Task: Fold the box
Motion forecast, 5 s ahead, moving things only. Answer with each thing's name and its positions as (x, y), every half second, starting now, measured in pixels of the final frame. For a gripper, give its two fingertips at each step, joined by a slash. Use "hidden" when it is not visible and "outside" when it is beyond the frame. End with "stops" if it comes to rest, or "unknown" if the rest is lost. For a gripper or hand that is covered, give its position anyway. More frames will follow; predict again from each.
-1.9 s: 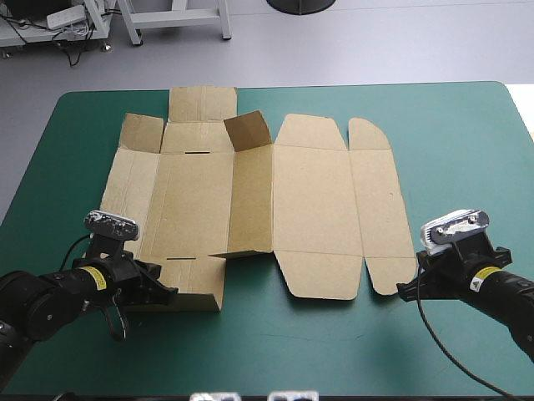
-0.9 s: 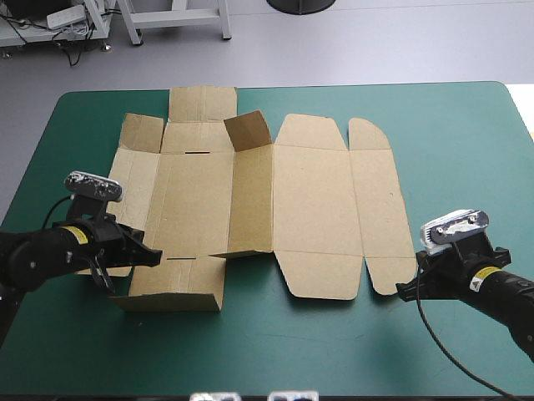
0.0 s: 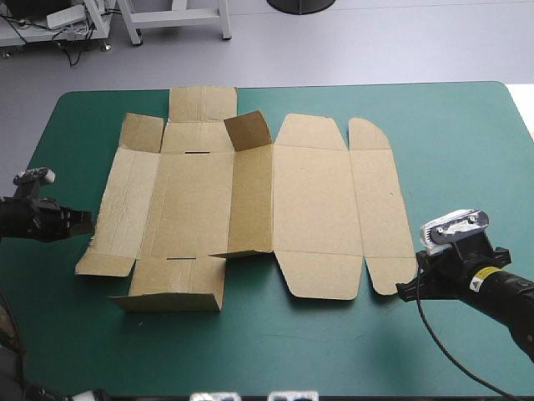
brown cardboard box: (252, 203) (252, 203) (252, 203) (259, 202) (285, 207) (274, 229) (266, 258) (273, 271) (284, 244) (281, 241) (275, 249)
left gripper: (93, 225)/(93, 230) (96, 217)/(92, 227) (109, 216)/(103, 226) (145, 221)/(142, 223) (171, 188)/(168, 191) (188, 154)/(185, 154) (212, 145)/(209, 144) (237, 149)/(235, 146) (250, 129)/(249, 125) (257, 145)/(256, 142) (240, 162)/(239, 159)
right gripper: (417, 256)/(421, 252) (417, 256)/(421, 252) (415, 256)/(419, 252) (415, 256)/(419, 252) (414, 256)/(418, 251) (420, 228)/(425, 223) (425, 195)/(430, 190) (421, 143)/(426, 138) (409, 115)/(413, 110) (406, 113)/(410, 108) (400, 118)/(403, 113)

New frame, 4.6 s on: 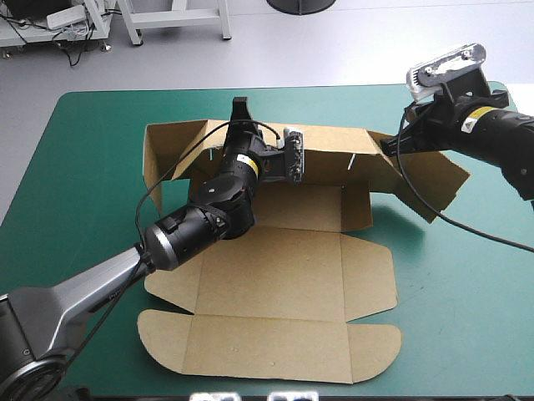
brown cardboard box: (279, 241) (274, 251) (280, 258) (273, 257) (267, 258) (265, 262) (262, 265) (262, 264) (261, 264) (264, 266) (266, 267)
left gripper: (258, 150)/(257, 146) (236, 165)/(235, 162) (235, 172)/(234, 169) (231, 169)/(230, 166) (232, 167)/(231, 164) (233, 169)/(233, 166) (236, 170)/(235, 167) (238, 170)/(237, 167) (239, 171)/(239, 168) (244, 174)/(243, 171) (246, 178)/(245, 174)
right gripper: (406, 114)/(410, 109) (399, 118)/(402, 114) (381, 124)/(383, 121) (371, 143)/(374, 140) (366, 162)/(369, 159) (358, 188)/(360, 184) (349, 208)/(354, 204) (339, 222)/(351, 216) (332, 222)/(355, 215) (331, 210)/(357, 202) (334, 202)/(357, 195)

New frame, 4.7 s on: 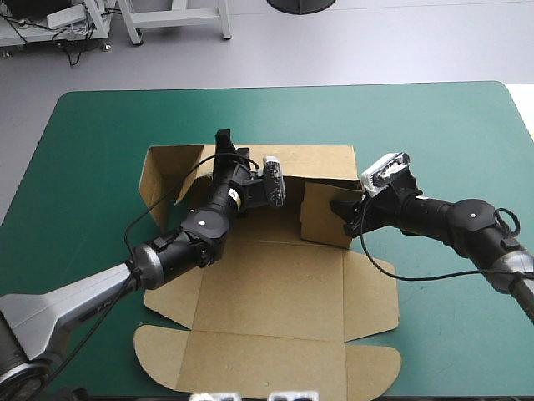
brown cardboard box: (265, 267) (267, 268) (268, 269) (270, 272) (280, 286) (283, 289) (291, 286) (307, 282) (317, 277) (321, 272) (321, 266)
left gripper: (245, 175)/(244, 172) (246, 179)/(246, 176) (247, 183)/(247, 180) (248, 191)/(246, 181) (264, 230)/(255, 197) (262, 252)/(239, 209) (221, 233)/(182, 188) (158, 204)/(115, 174) (126, 190)/(101, 177) (114, 183)/(109, 181) (114, 182)/(109, 180)
right gripper: (330, 205)/(358, 196) (336, 201)/(357, 194) (342, 197)/(356, 192) (345, 195)/(355, 191) (340, 199)/(351, 194) (339, 199)/(350, 194) (347, 198)/(357, 193) (365, 198)/(375, 193) (364, 185)/(374, 182) (353, 171)/(365, 168) (346, 174)/(365, 169)

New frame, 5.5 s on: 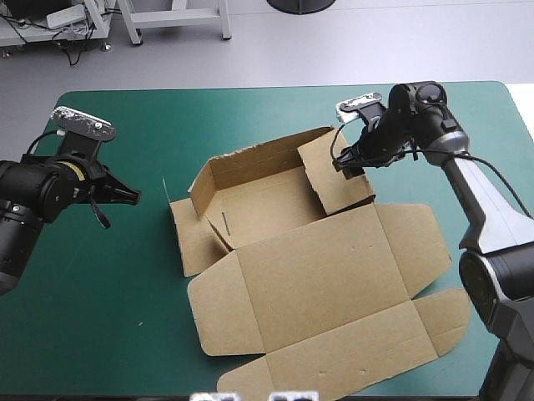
brown cardboard box: (318, 259) (315, 258) (319, 238) (335, 189) (331, 187) (333, 196) (334, 200) (320, 209) (323, 211) (312, 214) (295, 219)
left gripper: (114, 181)/(110, 179) (115, 181)/(111, 178) (113, 177)/(109, 175) (107, 169)/(104, 166) (145, 165)/(143, 165) (195, 161)/(195, 165) (208, 143)/(208, 148) (210, 143)/(210, 148) (238, 155)/(225, 170) (224, 160)/(211, 170) (198, 164)/(187, 168)
right gripper: (347, 175)/(364, 170) (343, 184)/(356, 180) (361, 166)/(371, 163) (410, 106)/(420, 103) (419, 102)/(429, 99) (412, 110)/(422, 108) (398, 119)/(408, 116) (367, 129)/(377, 127) (365, 130)/(375, 128) (353, 131)/(363, 129) (335, 133)/(345, 130)

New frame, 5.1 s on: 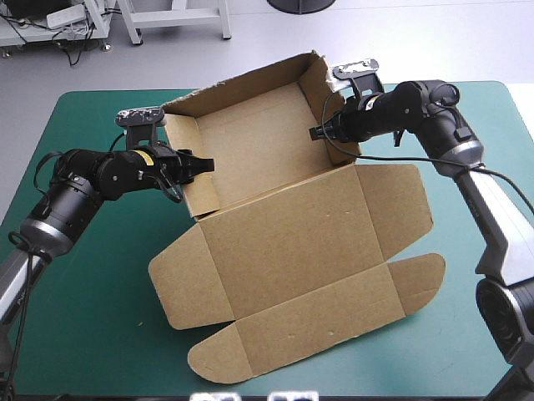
brown cardboard box: (291, 220) (292, 234) (293, 248) (295, 260) (300, 265) (303, 264) (307, 263) (312, 261) stops
left gripper: (193, 165)/(182, 168) (201, 172)/(190, 175) (210, 179)/(198, 181) (219, 185)/(208, 187) (229, 189)/(216, 190) (232, 189)/(218, 189) (235, 189)/(220, 189) (243, 188)/(212, 184) (238, 178)/(202, 173) (212, 155)/(177, 147) (160, 157)/(123, 144)
right gripper: (331, 133)/(341, 130) (334, 150)/(344, 148) (337, 167)/(347, 165) (340, 181)/(350, 180) (343, 188)/(354, 186) (340, 190)/(358, 187) (337, 192)/(361, 187) (328, 187)/(367, 179) (332, 177)/(369, 168) (342, 164)/(377, 153) (350, 159)/(384, 147)

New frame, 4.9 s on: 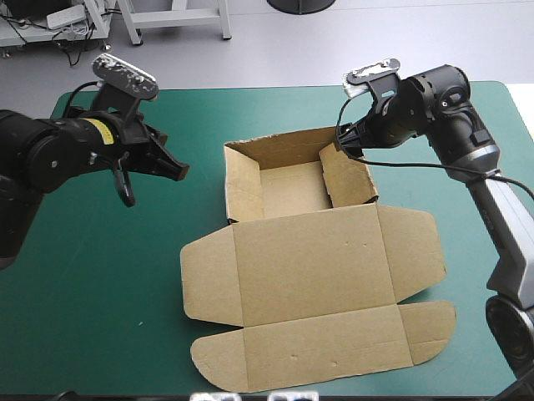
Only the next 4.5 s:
brown cardboard box: (311, 261) (311, 261) (311, 261) (312, 260) (327, 256) (384, 240) (440, 223) (463, 216) stops
left gripper: (166, 139)/(129, 126) (140, 215)/(104, 201) (121, 262)/(84, 250) (120, 265)/(83, 252) (120, 264)/(83, 252) (119, 261)/(82, 249) (119, 257)/(81, 247) (118, 258)/(81, 247) (117, 263)/(80, 251) (117, 266)/(81, 252)
right gripper: (351, 157)/(385, 145) (346, 164)/(380, 153) (346, 176)/(380, 167) (341, 182)/(370, 176) (364, 176)/(376, 173) (428, 167)/(442, 166) (493, 158)/(507, 160) outside (451, 84)/(482, 77) (434, 144)/(467, 131)

